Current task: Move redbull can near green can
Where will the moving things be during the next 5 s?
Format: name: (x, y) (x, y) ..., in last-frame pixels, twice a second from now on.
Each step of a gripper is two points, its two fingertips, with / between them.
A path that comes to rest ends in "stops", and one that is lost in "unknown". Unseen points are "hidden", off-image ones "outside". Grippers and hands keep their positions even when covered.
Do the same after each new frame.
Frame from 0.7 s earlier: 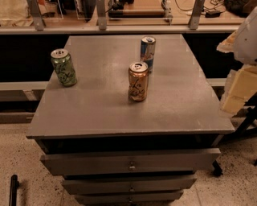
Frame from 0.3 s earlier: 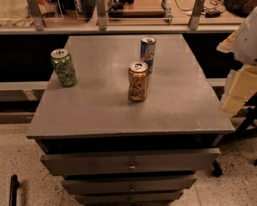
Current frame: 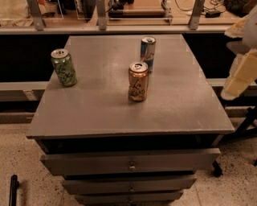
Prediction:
blue and silver Red Bull can: (147, 55) (147, 55) (147, 55) (147, 55) (147, 55) (147, 55) (147, 55) (147, 55) (147, 55) (143, 54) (135, 51)
robot gripper with yellow fingers: (226, 97)/(226, 33) (217, 66)/(226, 10) (199, 44)/(213, 1) (177, 34)/(194, 2) (156, 39)/(177, 7) (140, 46)/(163, 14) (136, 52)/(159, 23) (135, 54)/(154, 29) (137, 49)/(146, 35) (134, 46)/(139, 37) (126, 44)/(131, 34)

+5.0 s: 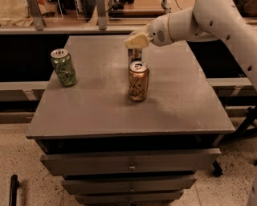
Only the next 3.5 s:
blue and silver Red Bull can: (135, 51) (119, 55) (103, 58) (91, 62) (85, 65) (85, 65) (84, 66) (83, 66)
robot gripper with yellow fingers: (126, 44)/(131, 34) (109, 46)/(114, 36) (92, 49)/(97, 38) (79, 52)/(84, 41) (73, 56)/(78, 45) (73, 57)/(78, 46) (70, 62)/(81, 43) (68, 67)/(84, 39)

